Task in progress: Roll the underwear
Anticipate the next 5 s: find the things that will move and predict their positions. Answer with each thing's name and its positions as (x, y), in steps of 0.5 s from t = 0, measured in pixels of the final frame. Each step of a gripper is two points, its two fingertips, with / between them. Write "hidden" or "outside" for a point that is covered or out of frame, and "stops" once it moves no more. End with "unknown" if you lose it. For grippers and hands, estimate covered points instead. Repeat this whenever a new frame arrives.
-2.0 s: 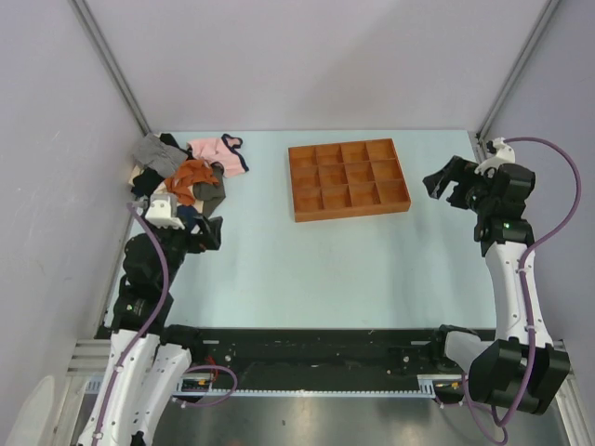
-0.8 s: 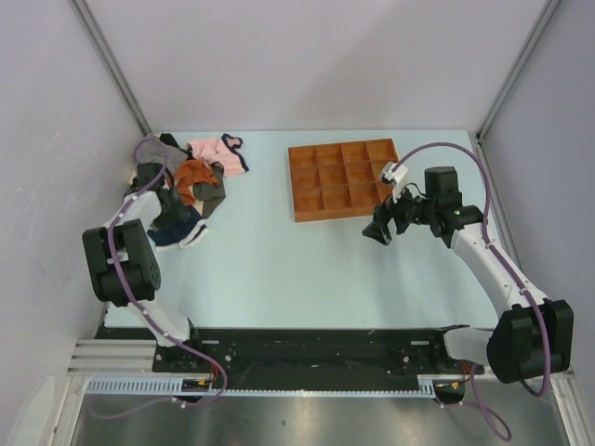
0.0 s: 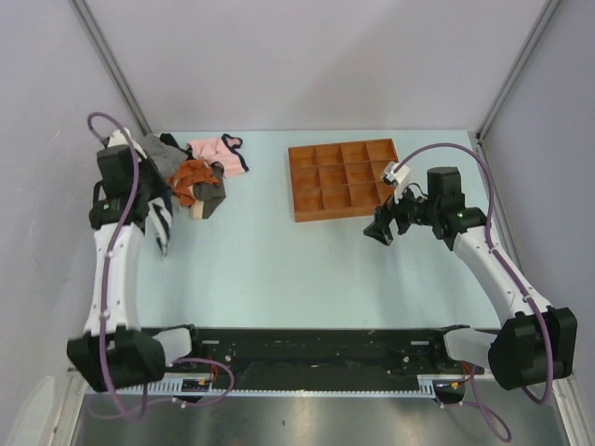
navy underwear with white trim: (160, 219) (240, 212) (341, 270) (305, 244) (334, 280) (341, 289) (341, 289) (337, 286) (327, 276) stops
robot's left gripper: (165, 179)/(165, 179) (247, 172)/(247, 172) (344, 233)/(344, 233) (307, 217)/(307, 217) (374, 284)/(386, 292) (321, 247)/(339, 259) (294, 292)/(313, 301) (308, 294)/(308, 294) (306, 299)/(308, 300) (287, 290)/(303, 295) (296, 262)/(311, 264)
robot's right gripper: (364, 231)/(381, 209) (369, 230)/(385, 207) (390, 220)/(410, 199) (387, 222)/(405, 201) (405, 228)/(426, 213) (384, 258)/(390, 229) (390, 296)/(388, 268) (388, 284)/(387, 278) (353, 232)/(353, 227) (373, 248)/(377, 228) (341, 249)/(354, 239)

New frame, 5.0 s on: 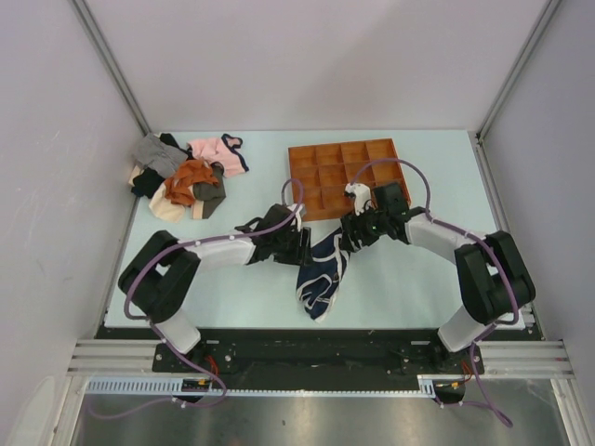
navy underwear with white trim: (324, 273) (324, 273) (314, 272) (307, 272) (304, 272) (304, 272) (305, 274) (316, 280) (328, 286) stops
robot's left gripper: (297, 261)/(312, 263) (307, 255)/(307, 255) (289, 242)/(289, 242) (268, 253)/(269, 253) (248, 234)/(269, 235) (247, 265)/(265, 263) (256, 273)/(272, 273) (266, 279)/(281, 279) (294, 244)/(311, 248) (308, 239)/(320, 242) (313, 237)/(317, 239)
robot's right gripper: (340, 247)/(354, 238) (341, 236)/(345, 234) (348, 231)/(350, 230) (352, 233)/(365, 225) (342, 321)/(330, 300) (336, 323)/(329, 312) (336, 318)/(336, 318) (371, 321)/(370, 319) (364, 269)/(363, 253) (342, 239)/(345, 229) (341, 238)/(344, 230)

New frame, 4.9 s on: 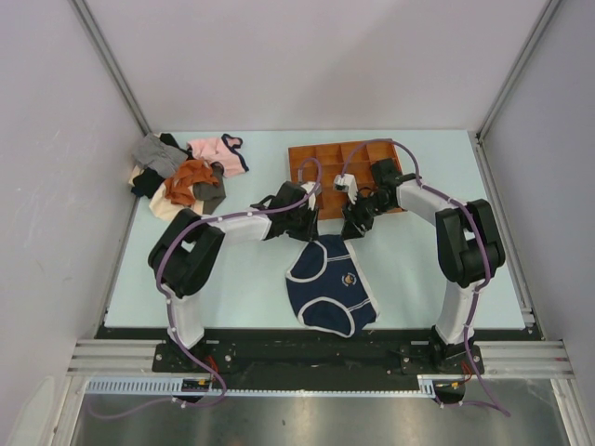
navy underwear with white trim: (331, 287) (331, 287) (331, 287) (331, 286) (330, 284) (330, 285) (330, 286) (330, 286) (330, 286) (330, 284) (330, 270)
robot's left gripper: (312, 236)/(318, 238) (311, 240)/(317, 241) (308, 241)/(314, 243) (311, 240)/(311, 240) (313, 232)/(313, 232) (313, 239)/(313, 239) (311, 242)/(311, 242) (310, 240)/(310, 240) (311, 241)/(311, 241) (309, 238)/(309, 238) (313, 222)/(313, 222)
robot's right gripper: (341, 238)/(344, 230) (342, 239)/(345, 230) (341, 239)/(344, 231) (340, 241)/(343, 232) (342, 242)/(341, 229) (339, 236)/(337, 225) (340, 237)/(338, 227) (340, 234)/(339, 224) (338, 239)/(339, 230) (338, 237)/(338, 237) (339, 218)/(339, 218)

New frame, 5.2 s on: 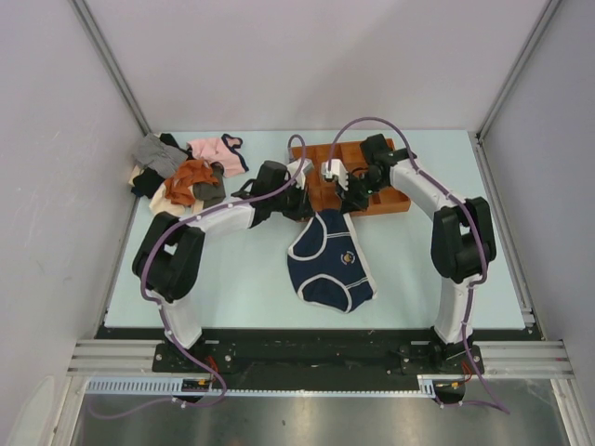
navy underwear with white trim: (330, 263) (331, 270) (332, 279) (332, 281) stops
robot's left gripper: (314, 214)/(314, 214) (316, 238)/(316, 238) (329, 270)/(329, 270) (336, 284)/(336, 284) (341, 294)/(341, 294) (344, 301)/(344, 301) (346, 304)/(346, 304) (331, 297)/(342, 305) (327, 290)/(337, 315) (314, 274)/(327, 290) (345, 265)/(348, 268)
robot's right gripper: (339, 213)/(339, 213) (349, 233)/(349, 233) (359, 264)/(359, 264) (367, 280)/(367, 280) (370, 285)/(370, 285) (372, 289)/(372, 289) (373, 291)/(373, 291) (378, 299)/(374, 287) (376, 310)/(369, 295) (370, 302)/(367, 296) (371, 300)/(371, 300)

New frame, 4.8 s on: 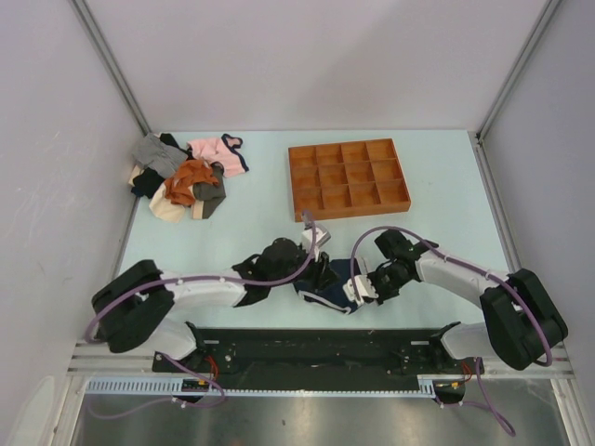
navy underwear with white trim: (333, 284) (331, 286) (331, 283) (332, 280) (331, 279) (329, 279) (328, 277) (328, 277) stops
robot's left gripper: (333, 271)/(340, 277) (350, 273)/(351, 274) (347, 271)/(350, 273) (336, 254)/(340, 257) (337, 285)/(340, 287) (322, 279)/(329, 283) (323, 268)/(332, 274) (342, 281)/(349, 286) (320, 280)/(328, 282) (304, 273)/(313, 274) (288, 248)/(304, 253)
robot's right gripper: (368, 298)/(368, 298) (367, 289)/(367, 289) (363, 278)/(363, 278) (361, 275)/(361, 275) (361, 274)/(361, 274) (357, 267)/(357, 267) (355, 265)/(355, 265) (354, 264)/(354, 264) (355, 264)/(355, 264) (354, 265)/(355, 264) (352, 255)/(353, 249)

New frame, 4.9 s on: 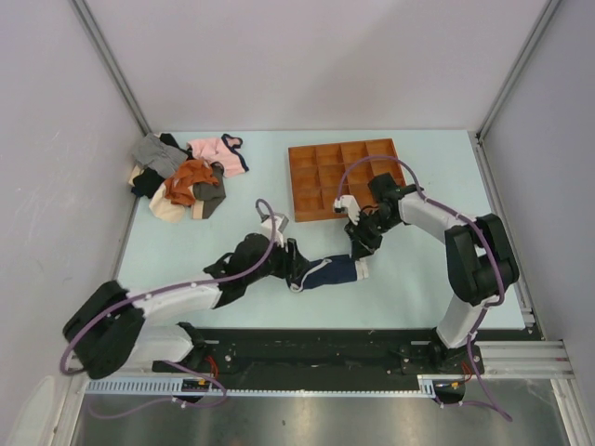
navy underwear with white trim: (327, 272) (327, 272) (326, 272) (328, 271) (334, 266) (335, 262) stops
robot's left gripper: (293, 257)/(307, 261) (268, 250)/(292, 256) (263, 273)/(285, 277) (267, 279)/(288, 283) (276, 277)/(294, 278) (297, 270)/(311, 265) (308, 258)/(318, 254) (304, 252)/(315, 248) (299, 250)/(311, 248) (287, 245)/(304, 246) (280, 266)/(296, 280)
robot's right gripper: (353, 258)/(354, 254) (338, 263)/(339, 247) (329, 270)/(330, 259) (331, 269)/(331, 269) (344, 261)/(344, 261) (341, 256)/(347, 256) (356, 260)/(358, 237) (360, 300)/(346, 286) (364, 292)/(351, 279) (361, 287)/(354, 281) (356, 289)/(355, 288)

